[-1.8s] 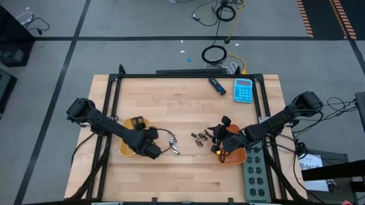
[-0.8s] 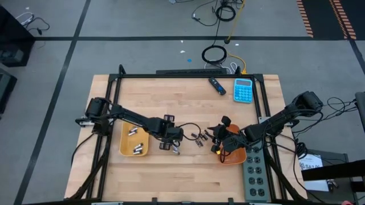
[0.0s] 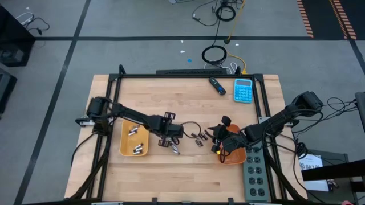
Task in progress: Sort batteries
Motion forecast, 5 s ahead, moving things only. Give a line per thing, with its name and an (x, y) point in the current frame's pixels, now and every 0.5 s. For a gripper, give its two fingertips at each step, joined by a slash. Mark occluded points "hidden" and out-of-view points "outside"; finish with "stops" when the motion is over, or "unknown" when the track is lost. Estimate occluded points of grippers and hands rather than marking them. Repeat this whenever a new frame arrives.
robot's left gripper: (171, 129)/(171, 129) (167, 123)/(167, 123) (174, 124)/(172, 129) (177, 125)/(174, 130) (175, 125)/(173, 129) (173, 129)/(173, 129) (175, 123)/(175, 123) (175, 120)/(175, 124) (175, 120)/(174, 127) (174, 126)/(173, 129) (174, 125)/(173, 126)

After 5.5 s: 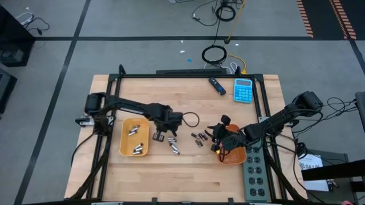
silver battery: (176, 152) (176, 152) (176, 152) hidden hidden hidden hidden hidden hidden hidden (132, 140)
robot's left gripper: (165, 127)/(165, 128) (138, 131)/(139, 133) (144, 135)/(145, 140) (173, 145)/(172, 150) (179, 151)/(178, 156) (179, 153)/(178, 157) (178, 156)/(177, 156) (175, 154)/(174, 155) (146, 144)/(146, 145) (141, 135)/(140, 138) (147, 133)/(146, 137)

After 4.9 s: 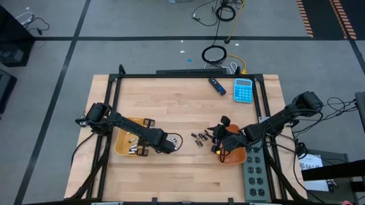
robot's left gripper: (142, 133)/(141, 137) (166, 132)/(165, 136) (165, 130)/(164, 134) (174, 146)/(172, 150) (178, 147)/(176, 152) (177, 146)/(174, 152) (174, 149)/(173, 150) (173, 148)/(172, 150) (154, 142)/(153, 143) (149, 137)/(149, 139) (139, 129)/(139, 134)

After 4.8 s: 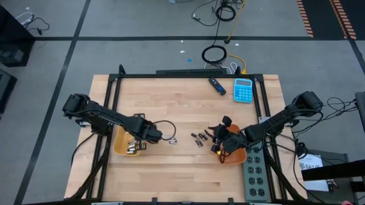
robot's left gripper: (142, 131)/(142, 133) (148, 127)/(148, 133) (170, 133)/(169, 138) (170, 135)/(168, 140) (170, 135)/(169, 140) (170, 135)/(168, 141) (170, 136)/(168, 141) (171, 132)/(169, 138) (172, 129)/(171, 135) (175, 129)/(174, 134) (177, 133)/(175, 137)

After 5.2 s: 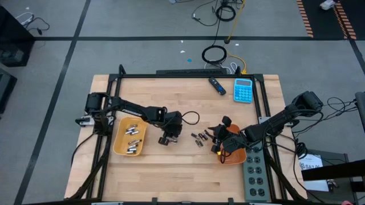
yellow tray: (129, 137) (129, 137) (127, 136) (124, 136) (123, 136) (124, 133) (127, 129) (134, 122) stops
robot's left gripper: (176, 135)/(175, 136) (176, 134)/(176, 135) (154, 137)/(154, 138) (137, 129)/(137, 130) (135, 132)/(135, 133) (132, 135)/(132, 136) (141, 123)/(141, 124) (147, 118)/(147, 119) (145, 118)/(145, 121) (145, 117)/(145, 123) (173, 141)/(173, 147)

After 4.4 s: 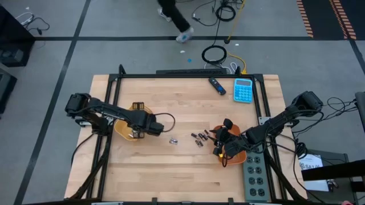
black battery: (194, 136) (194, 136) (194, 136) (194, 136) hidden hidden hidden hidden hidden hidden (220, 143)
robot's left gripper: (138, 114)/(138, 120) (171, 137)/(171, 143) (185, 141)/(185, 147) (168, 118)/(170, 123) (160, 111)/(163, 115) (162, 114)/(165, 119) (163, 115)/(165, 120) (162, 115)/(164, 120) (163, 117)/(165, 122) (164, 116)/(166, 121) (164, 114)/(166, 119)
robot's right gripper: (207, 136)/(209, 131) (207, 136)/(209, 131) (206, 135)/(208, 131) (193, 134)/(195, 130) (189, 134)/(191, 130) (191, 136)/(192, 131) (194, 134)/(194, 134) (197, 134)/(198, 133) (220, 140)/(222, 135) (211, 130)/(214, 125) (216, 125)/(219, 121)

